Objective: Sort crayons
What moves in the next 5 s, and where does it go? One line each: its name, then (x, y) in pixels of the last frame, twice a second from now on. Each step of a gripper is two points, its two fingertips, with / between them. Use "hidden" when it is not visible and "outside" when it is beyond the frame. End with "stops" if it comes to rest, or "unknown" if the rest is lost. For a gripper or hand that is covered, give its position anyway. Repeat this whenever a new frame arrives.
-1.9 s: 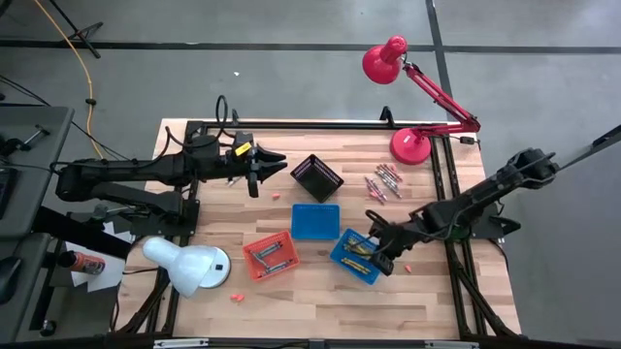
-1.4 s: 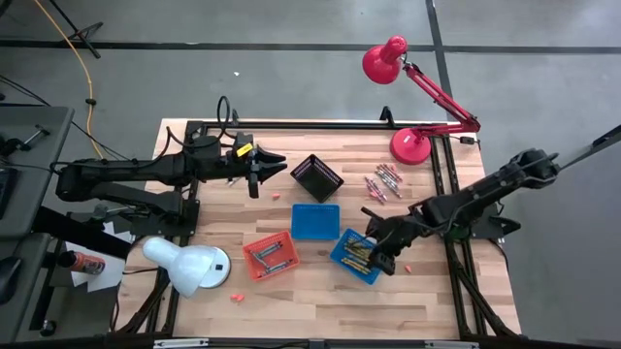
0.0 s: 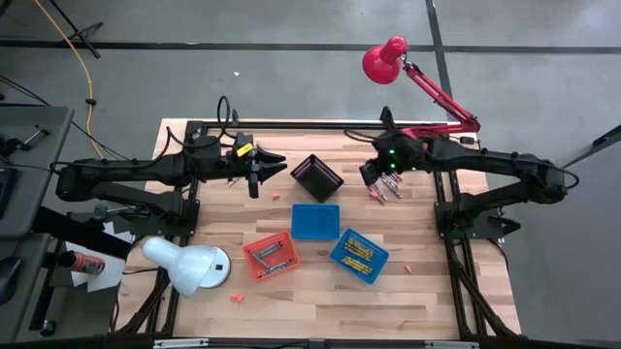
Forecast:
gold crayon: (387, 176) (387, 176) (387, 176) (388, 175) (388, 173) hidden (336, 172) (342, 188) (358, 227) (351, 245) (348, 250)
silver crayon: (385, 180) (385, 180) (385, 180) (378, 178) (367, 174) (361, 174) stops
robot's right gripper: (361, 168)/(368, 164) (375, 170)/(383, 166) (374, 168)/(379, 165) (376, 169)/(378, 168) (373, 161)/(373, 161) (359, 143)/(359, 142) (340, 155)/(340, 155) (345, 190)/(345, 190) (365, 240)/(365, 240) (361, 246)/(361, 246) (352, 244)/(352, 242)

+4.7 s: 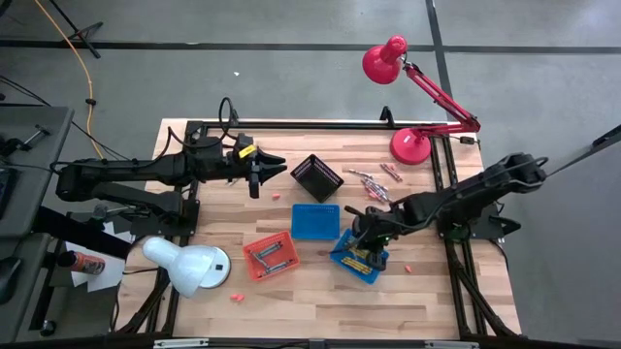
robot's left gripper: (286, 161)/(287, 166) (285, 161)/(287, 167) (285, 161)/(287, 167) (285, 161)/(287, 167) (285, 161)/(287, 167) (285, 158)/(287, 164) (283, 153)/(285, 158) (283, 154)/(286, 159) (274, 154)/(278, 158) (236, 162)/(242, 164) (237, 171)/(245, 174)
robot's right gripper: (359, 248)/(359, 248) (340, 223)/(342, 216) (317, 177)/(321, 166) (319, 174)/(324, 163) (343, 175)/(348, 164) (371, 169)/(374, 159) (368, 165)/(371, 159) (351, 143)/(355, 138) (345, 147)/(347, 141) stops

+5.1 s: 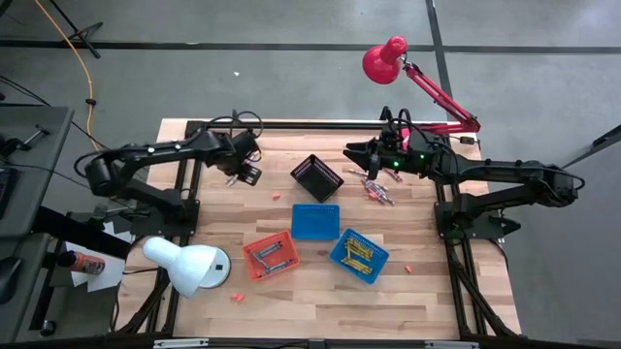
silver crayon: (239, 176) (239, 176) (239, 176) (239, 176) (240, 177) (241, 178) (257, 173) (277, 167) (296, 160) (309, 177) (323, 209)
robot's left gripper: (236, 170)/(244, 175) (237, 176)/(246, 183) (234, 173)/(242, 180) (237, 174)/(245, 181) (237, 179)/(244, 186) (240, 180)/(240, 181) (257, 172)/(257, 172) (299, 156)/(299, 156) (301, 158)/(301, 158) (310, 177)/(310, 177) (319, 212)/(319, 212)

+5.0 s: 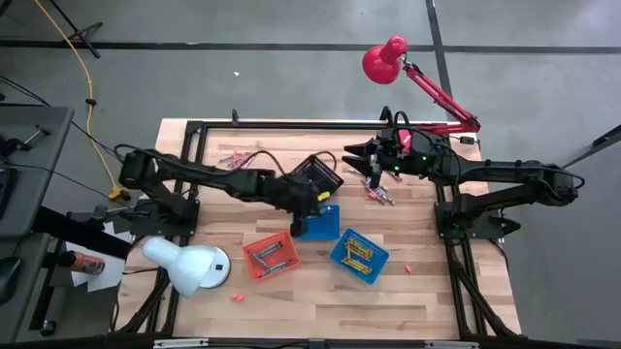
silver crayon: (323, 209) (318, 221) (319, 225) stops
silver crayon: (361, 174) (361, 174) (361, 174) (361, 174) (361, 174) (361, 174) (361, 174) (361, 174) (352, 164) (339, 175) (330, 181)
robot's left gripper: (319, 212)/(319, 212) (319, 215)/(320, 219) (311, 176)/(313, 187) (294, 152)/(296, 162) stops
robot's right gripper: (343, 157)/(345, 148) (343, 157)/(345, 149) (343, 156)/(345, 148) (343, 155)/(346, 146) (343, 154)/(347, 149) (359, 175)/(366, 168) (357, 180)/(363, 172) (362, 174)/(363, 173) (357, 157)/(357, 157) (334, 177)/(334, 177) (330, 176)/(330, 176)

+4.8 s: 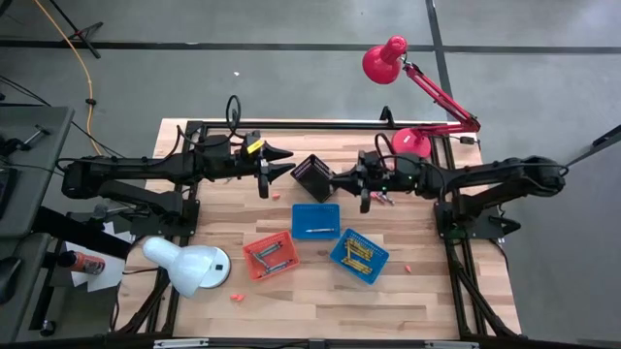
silver crayon: (330, 181) (329, 182) (329, 182) (320, 203) (314, 212) (313, 222) (313, 229) stops
robot's right gripper: (330, 178)/(330, 178) (330, 178)/(330, 178) (330, 180)/(330, 180) (322, 201)/(322, 201) (314, 215)/(314, 214) (315, 219)/(315, 216) (329, 211)/(328, 201) (340, 199)/(342, 189) (336, 167)/(337, 159) stops

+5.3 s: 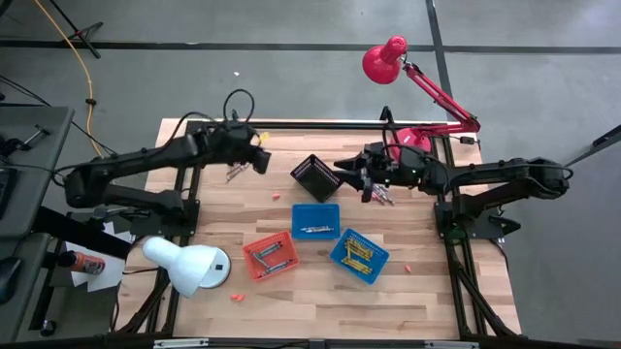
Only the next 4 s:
silver crayon: (246, 163) (246, 163) (246, 163) (248, 162) (264, 153) (290, 150) (301, 177) (313, 205) (318, 217)
robot's left gripper: (263, 150)/(270, 154) (247, 165)/(254, 170) (249, 161)/(255, 165) (252, 164)/(255, 167) (268, 158)/(268, 158) (286, 149)/(286, 149) (295, 160)/(295, 160) (310, 205)/(310, 205) (317, 217)/(317, 218)
robot's right gripper: (334, 172)/(335, 164) (333, 175)/(335, 167) (333, 175)/(335, 168) (333, 175)/(335, 168) (333, 175)/(335, 168) (333, 174)/(335, 166) (334, 173)/(335, 165) (338, 162)/(339, 154) (340, 156)/(341, 148)

